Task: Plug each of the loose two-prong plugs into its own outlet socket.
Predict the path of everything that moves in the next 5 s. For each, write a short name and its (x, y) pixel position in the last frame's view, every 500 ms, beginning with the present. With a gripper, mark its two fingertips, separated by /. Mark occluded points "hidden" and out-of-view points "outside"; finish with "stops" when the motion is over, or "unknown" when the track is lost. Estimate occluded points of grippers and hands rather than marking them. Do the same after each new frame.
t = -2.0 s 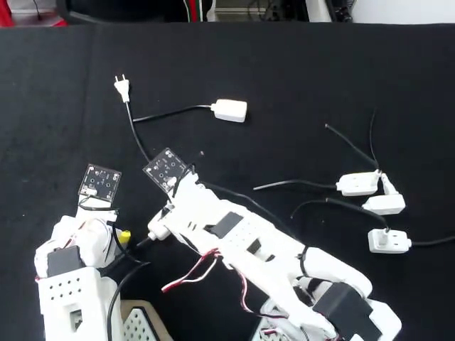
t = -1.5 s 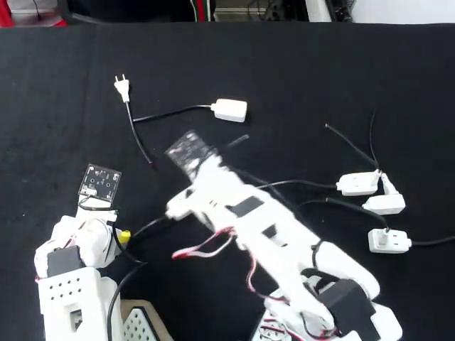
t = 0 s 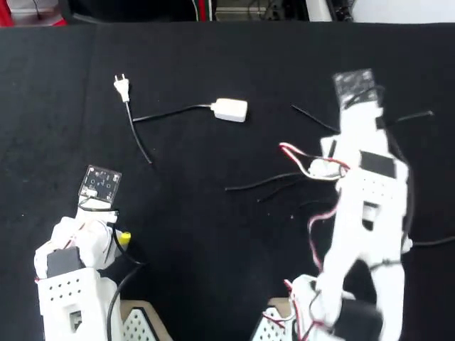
left gripper: (125, 238)/(96, 236) (156, 198)/(128, 187) (182, 160)/(157, 141) (162, 130)/(145, 112) (148, 122)/(134, 107) (149, 126)/(139, 113) (152, 127)/(140, 115) (155, 129)/(141, 118) (160, 133)/(144, 122) (171, 148)/(156, 133) (182, 162)/(167, 144)
right gripper: (348, 153)/(359, 151) (356, 140)/(375, 141) (363, 129)/(387, 133) (358, 132)/(382, 136) (355, 135)/(378, 139) (355, 135)/(378, 139) (355, 135)/(378, 139) (355, 135)/(378, 139) (354, 136)/(377, 139) (352, 139)/(374, 142) (349, 143)/(372, 145)

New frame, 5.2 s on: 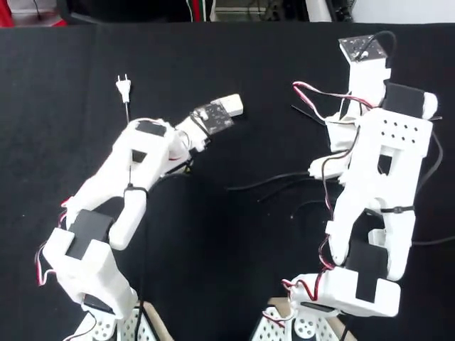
white outlet socket with black cord: (210, 114) (210, 114) (210, 114) (210, 114) (210, 114) (202, 123) (180, 151) (140, 193) stops
left gripper: (187, 168)/(172, 148) (186, 169)/(168, 151) (168, 150)/(150, 135) (165, 148)/(149, 134) (165, 150)/(154, 138) (159, 157)/(155, 153) (132, 195)/(127, 191) (86, 251)/(81, 247) (135, 239)/(119, 224) (161, 206)/(143, 189) (170, 192)/(151, 173)
right gripper: (348, 144)/(370, 146) (342, 143)/(364, 143) (341, 143)/(363, 143) (341, 143)/(363, 143) (341, 143)/(363, 143) (341, 143)/(363, 143) (341, 143)/(363, 143) (341, 143)/(363, 143) (338, 143)/(360, 143) stops

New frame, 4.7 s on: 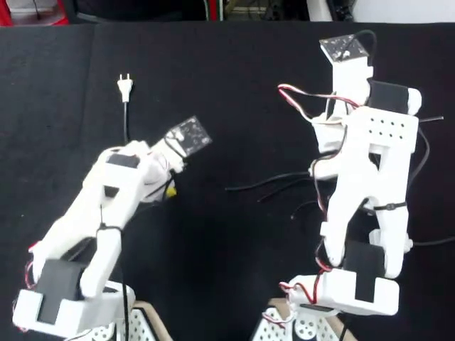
white outlet socket with black cord: (141, 190) (141, 190) (141, 190) (140, 188) (136, 182) (140, 196) (142, 206) (142, 207) hidden hidden (128, 205)
left gripper: (171, 193)/(153, 175) (168, 190)/(150, 172) (171, 206)/(154, 188) (173, 195)/(156, 176) (167, 193)/(150, 172) (164, 201)/(150, 182) (171, 203)/(156, 188) (173, 219)/(161, 207) (165, 219)/(154, 209) (157, 205)/(145, 195) (155, 199)/(131, 188)

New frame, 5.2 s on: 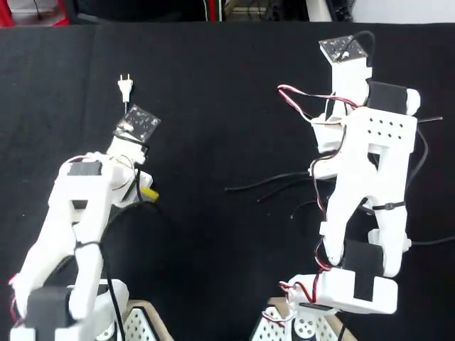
white outlet socket with black cord: (128, 205) (134, 204) (145, 206) (154, 208) stops
left gripper: (155, 197)/(124, 186) (157, 207)/(139, 191) (165, 212)/(149, 193) (168, 215)/(150, 196) (146, 217)/(119, 205) (110, 223)/(80, 223) (80, 228)/(52, 235) (75, 232)/(48, 240) stops
right gripper: (336, 145)/(358, 145) (336, 145)/(358, 145) (335, 145)/(357, 145) (332, 145)/(354, 145) (305, 141)/(327, 138) (210, 126)/(230, 117) (133, 138)/(151, 124) (122, 158)/(139, 144) (134, 158)/(148, 147) (154, 156)/(164, 148) (177, 152)/(189, 144)

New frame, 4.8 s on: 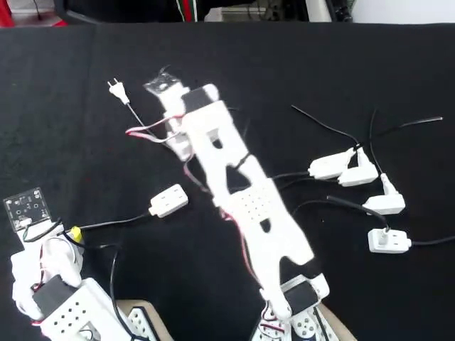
white two-prong plug with black cord: (132, 109) (132, 109) (132, 109) (133, 112) (157, 124) (199, 152) (218, 182) (214, 182) (211, 182) (223, 187) (239, 206)
right gripper: (183, 152)/(195, 145) (168, 152)/(181, 143) (153, 151)/(166, 141) (160, 147)/(166, 142) (195, 153)/(201, 149) (245, 175)/(253, 172) (256, 198)/(266, 192) (225, 190)/(236, 181) (201, 185)/(210, 173) (216, 191)/(220, 183) (233, 211)/(235, 202)

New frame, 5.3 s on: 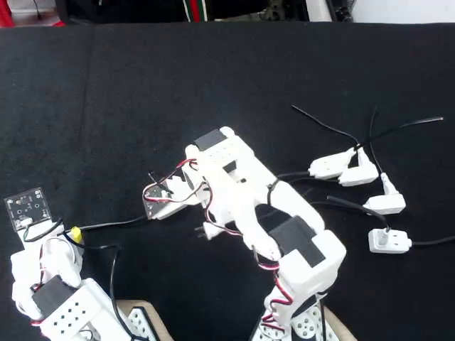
white two-prong plug with black cord: (235, 224) (235, 224) (235, 224) (235, 224) (235, 224) (231, 215) (231, 214) (232, 215) (230, 215) (227, 216) (225, 217)
white socket with inserted plug and black cords: (381, 199) (381, 199) (381, 199) (383, 198) (390, 196) stops
right gripper: (232, 230)/(230, 219) (235, 229)/(237, 212) (262, 224)/(274, 211) (276, 217)/(289, 208) (284, 214)/(292, 209) (271, 186)/(279, 181) (254, 174)/(268, 166) (239, 169)/(256, 159) (231, 179)/(246, 171) (227, 199)/(238, 195) (223, 215)/(231, 215)

